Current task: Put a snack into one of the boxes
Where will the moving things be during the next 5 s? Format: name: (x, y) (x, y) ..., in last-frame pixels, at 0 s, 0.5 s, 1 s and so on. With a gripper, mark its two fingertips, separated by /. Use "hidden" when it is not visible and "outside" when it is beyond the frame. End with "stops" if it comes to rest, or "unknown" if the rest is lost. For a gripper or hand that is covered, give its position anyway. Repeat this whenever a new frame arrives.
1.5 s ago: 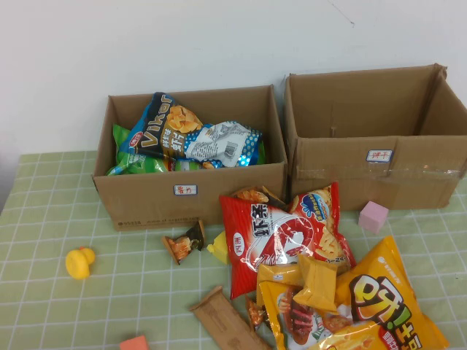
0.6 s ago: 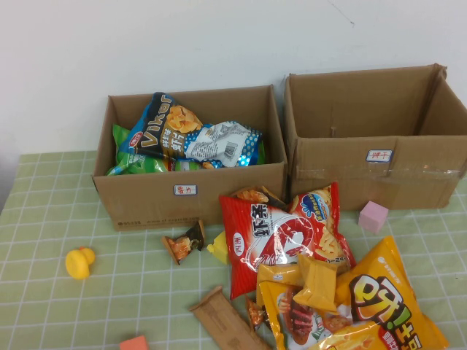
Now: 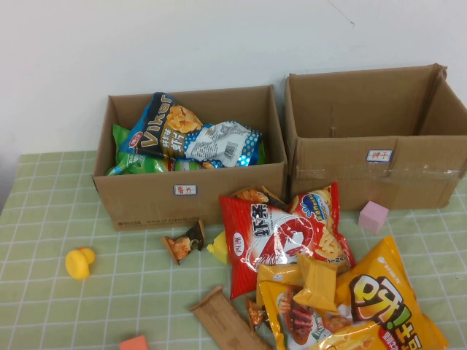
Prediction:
robot's left gripper: outside outside outside outside outside (108, 340)/(108, 340) outside outside outside outside (261, 341)/outside

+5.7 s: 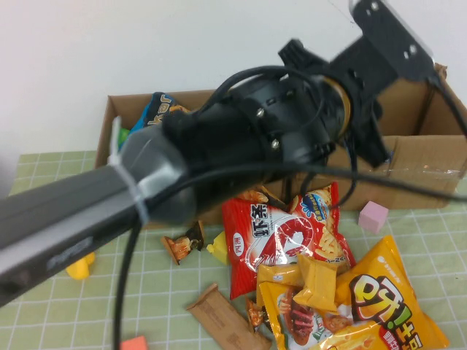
robot's left gripper: (357, 89)/(371, 101) (342, 64)/(354, 71) (326, 89)/(346, 100) (278, 50)/(286, 54) (231, 103)/(231, 103) (177, 245)/(177, 245) (174, 267)/(188, 284) (176, 237)/(200, 257) (185, 245)/(206, 262) (187, 227)/(207, 245) (186, 234)/(201, 247)

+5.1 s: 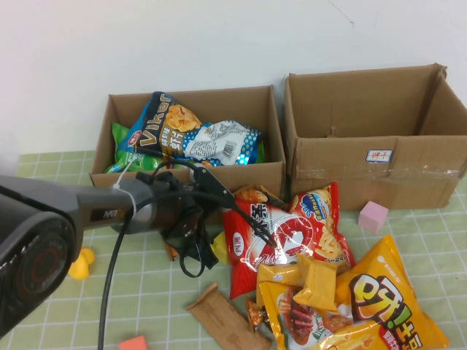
small black and orange snack packet: (182, 241) (193, 261) (269, 179) (313, 120) hidden hidden hidden hidden hidden hidden hidden
robot's left gripper: (191, 238)/(198, 244) (210, 259)/(211, 260) (274, 169)/(275, 170) (345, 65)/(346, 66) (333, 88)/(352, 98) (288, 75)/(290, 77) (264, 191)/(264, 191) (196, 264)/(196, 264) (172, 268)/(172, 268) (94, 264)/(94, 264) outside

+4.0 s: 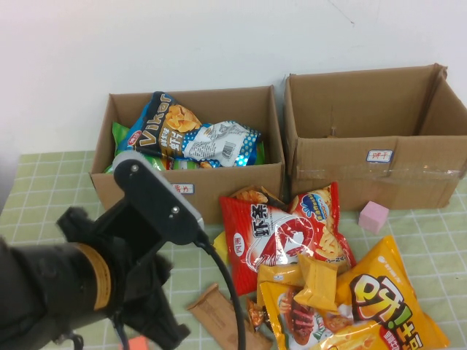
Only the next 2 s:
robot's left gripper: (172, 268)/(172, 268) (94, 264)/(94, 264) outside outside outside

